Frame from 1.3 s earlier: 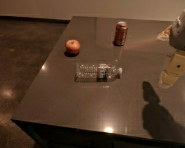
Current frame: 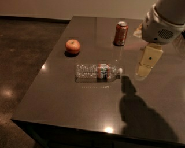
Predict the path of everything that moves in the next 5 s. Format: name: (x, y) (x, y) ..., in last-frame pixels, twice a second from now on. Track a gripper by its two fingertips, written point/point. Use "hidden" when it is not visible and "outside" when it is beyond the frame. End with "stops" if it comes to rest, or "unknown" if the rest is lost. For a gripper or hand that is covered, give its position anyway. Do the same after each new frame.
clear plastic water bottle: (98, 71) (98, 71) (98, 71) (98, 71) (98, 71) (98, 71) (98, 71) (102, 65) (105, 57) (108, 50) (109, 43)
robot gripper: (139, 79)/(134, 35) (122, 78)/(118, 36) (112, 78)/(109, 38) (103, 84)/(101, 47) (99, 88)/(97, 54) (97, 86)/(96, 60) (97, 79)/(97, 65) (101, 72)/(100, 59) (108, 63)/(102, 51) (112, 56)/(104, 43) (114, 50)/(103, 38)

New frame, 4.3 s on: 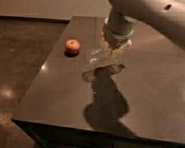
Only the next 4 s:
clear plastic water bottle: (108, 52) (109, 45) (109, 42) (108, 41) (112, 44) (118, 51) (123, 58) (124, 61) (124, 64)
robot gripper: (112, 59)/(104, 45) (113, 52)/(104, 40) (114, 48)/(103, 37) (114, 47)/(103, 35) (117, 49)/(107, 39) (123, 55)/(112, 46) (128, 63)/(116, 54) (129, 66)/(117, 57) (130, 69)/(118, 60)

